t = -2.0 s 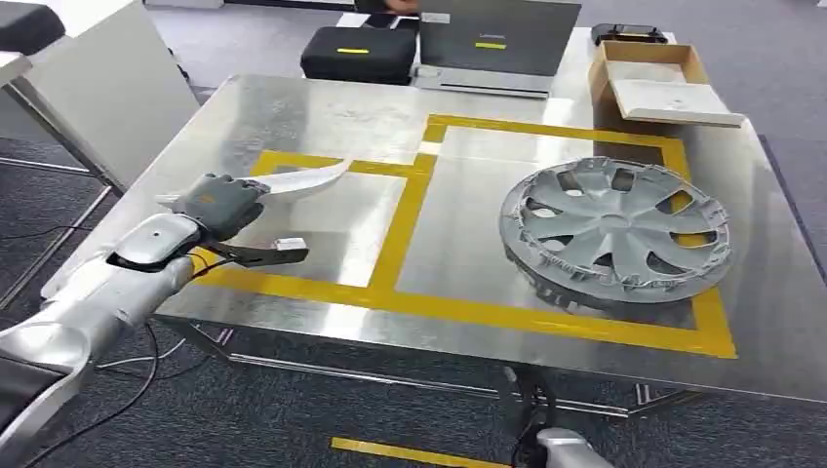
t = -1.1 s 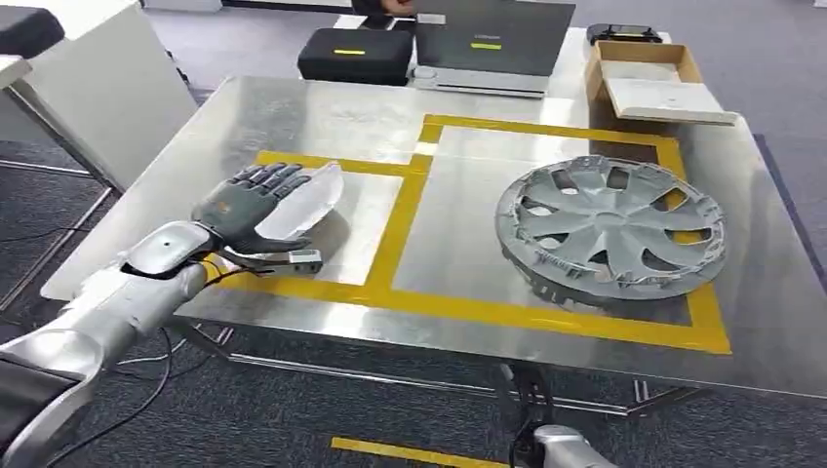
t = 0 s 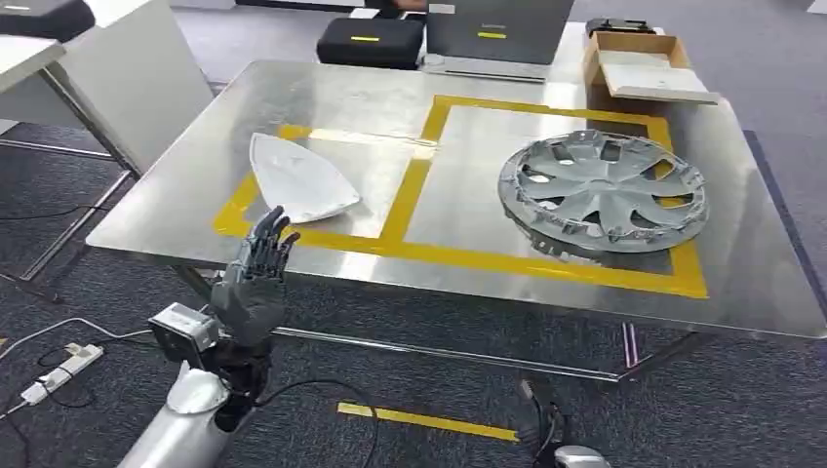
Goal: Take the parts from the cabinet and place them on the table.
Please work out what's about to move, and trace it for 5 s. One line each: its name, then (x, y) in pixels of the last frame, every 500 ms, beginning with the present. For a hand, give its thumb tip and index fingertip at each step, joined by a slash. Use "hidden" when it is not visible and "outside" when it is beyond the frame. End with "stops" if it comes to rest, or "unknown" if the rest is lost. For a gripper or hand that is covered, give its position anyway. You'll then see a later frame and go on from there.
white curved plastic part: (300, 178) (288, 162) (303, 133) (305, 118) (330, 92) (381, 82) (465, 86) (571, 100) (678, 114) (742, 123) hidden
left robot hand: (282, 281)/(298, 235) (269, 292)/(275, 260) (264, 387)/(281, 355) outside outside outside outside outside outside outside outside
right robot hand: (522, 416)/(525, 383) (531, 415)/(538, 387) (535, 419)/(540, 390) (536, 423)/(540, 392) (531, 421)/(529, 390) (526, 417)/(518, 387) (525, 415)/(519, 385) (533, 414)/(533, 386) (541, 414)/(548, 386) (551, 414)/(567, 390) (565, 414)/(593, 398)
human hand on the left: outside outside outside outside outside outside outside outside outside (100, 164)/(100, 179) (186, 134)/(184, 149)

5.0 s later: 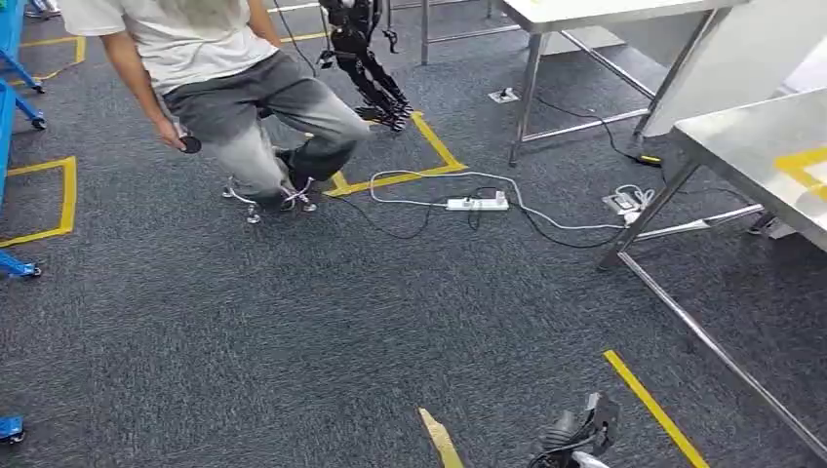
human hand on the left: (186, 134)/(184, 149) (274, 123)/(271, 137) (360, 112)/(358, 125) (445, 116)/(441, 128) (532, 123)/(527, 134) (617, 138)/(610, 150) (720, 171)/(711, 183) (815, 209)/(804, 220) outside outside outside

